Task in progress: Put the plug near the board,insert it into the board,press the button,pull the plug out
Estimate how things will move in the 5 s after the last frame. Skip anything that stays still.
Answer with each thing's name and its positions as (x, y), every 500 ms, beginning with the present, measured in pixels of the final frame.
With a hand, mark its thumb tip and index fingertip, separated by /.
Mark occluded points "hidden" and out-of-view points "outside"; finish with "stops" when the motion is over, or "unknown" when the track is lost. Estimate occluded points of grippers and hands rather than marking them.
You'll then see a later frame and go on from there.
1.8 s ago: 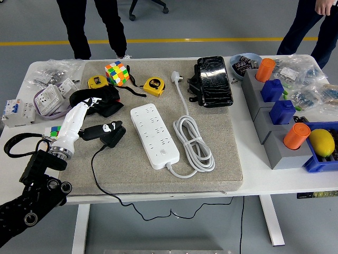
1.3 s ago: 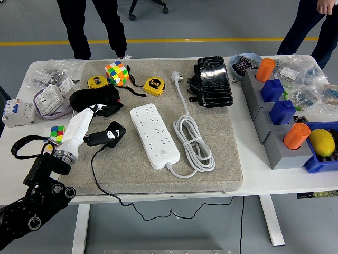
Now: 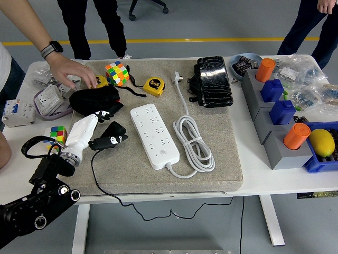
black power adapter plug: (113, 134) (113, 134) (113, 134) (113, 133) (113, 133) (118, 131) (125, 128) (132, 126) (136, 128) (138, 130) (138, 132)
black fabric pouch: (96, 101) (96, 101) (96, 101) (96, 101) (97, 101) (100, 100) (103, 99) (101, 100) stops
white and black robot hand: (127, 137)/(113, 115) (126, 139)/(112, 118) (124, 140)/(111, 121) (123, 139)/(111, 122) (123, 138)/(112, 121) (127, 137)/(117, 118) (134, 135)/(125, 115) (141, 134)/(134, 114) (144, 136)/(139, 115) (146, 139)/(142, 118) (145, 141)/(141, 120)
human hand with wristwatch on the right: (75, 88)/(90, 87) (72, 92)/(91, 90) (76, 90)/(92, 89) (74, 92)/(93, 92) (88, 102)/(102, 101) (105, 107)/(114, 106) (107, 96)/(122, 105) (117, 98)/(144, 105) (116, 86)/(141, 89) (102, 55)/(115, 63) (26, 34)/(29, 36)

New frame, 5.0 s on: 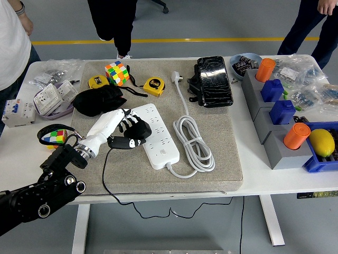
white and black robot hand: (145, 141)/(141, 120) (144, 142)/(140, 121) (143, 142)/(138, 121) (142, 143)/(138, 122) (141, 143)/(137, 123) (141, 145)/(137, 124) (141, 145)/(136, 124) (142, 144)/(136, 122) (144, 139)/(136, 116) (144, 137)/(136, 110) (140, 142)/(135, 112)
human hand with wristwatch on the right: (26, 34)/(29, 36) (57, 37)/(63, 42) (17, 30)/(22, 33) (3, 20)/(6, 21) (18, 18)/(22, 20) (21, 13)/(25, 16) outside outside outside outside outside
human hand on the left: outside outside outside outside outside (39, 32)/(44, 37) (87, 47)/(97, 54) (131, 78)/(146, 90) (132, 86)/(149, 100) stops

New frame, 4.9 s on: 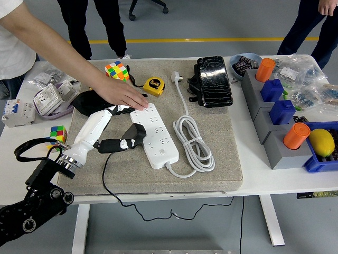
black power adapter plug: (134, 135) (134, 135) (134, 135) (134, 135) (135, 134) (137, 132) stops
white and black robot hand: (142, 141)/(135, 110) (134, 146)/(133, 121) (136, 146)/(132, 125) (138, 148)/(133, 129) (141, 148)/(135, 127) (146, 145)/(139, 123) (149, 145)/(142, 122) (150, 145)/(144, 125) (150, 145)/(145, 125) (151, 141)/(143, 122) (150, 131)/(141, 112)

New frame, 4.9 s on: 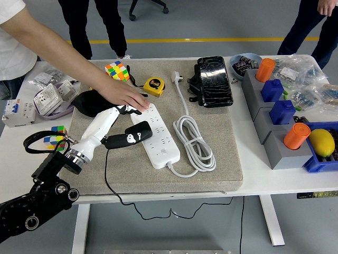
white and black robot hand: (151, 133)/(141, 113) (148, 124)/(140, 107) (154, 122)/(147, 106) (160, 130)/(153, 113) (160, 143)/(154, 125) (154, 150)/(156, 132) (155, 155)/(160, 139) (156, 160)/(162, 144) (158, 163)/(163, 147) (159, 166)/(164, 151) (159, 167)/(165, 152)

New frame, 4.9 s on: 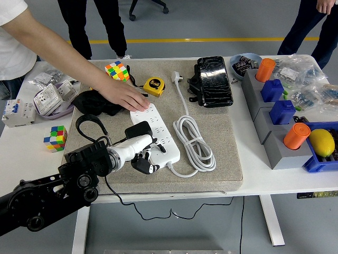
white and black robot hand: (159, 167)/(165, 152) (159, 167)/(166, 152) (159, 168)/(166, 153) (159, 168)/(166, 153) (162, 160)/(168, 144) (166, 143)/(170, 127) (161, 124)/(158, 109) (142, 106)/(139, 95) (118, 117)/(127, 96) (118, 119)/(128, 97) (119, 116)/(128, 94)

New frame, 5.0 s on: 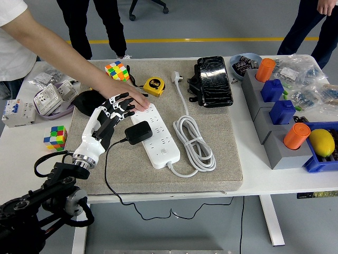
white and black robot hand: (119, 116)/(128, 94) (130, 108)/(133, 93) (164, 118)/(158, 102) (166, 140)/(166, 119) (164, 158)/(170, 134) (160, 168)/(166, 145) (159, 173)/(165, 150) (158, 173)/(165, 151) (159, 175)/(166, 152) (162, 166)/(168, 145) (166, 144)/(167, 124)
bystander's hand: (332, 12)/(329, 15) (331, 10)/(329, 13) (329, 9)/(326, 12) (323, 11)/(319, 12) (315, 12)/(310, 11) (312, 11)/(306, 10) (313, 12)/(308, 11) (319, 13)/(314, 12) (323, 14)/(318, 14) (326, 13)/(322, 14) (329, 13)/(325, 14)

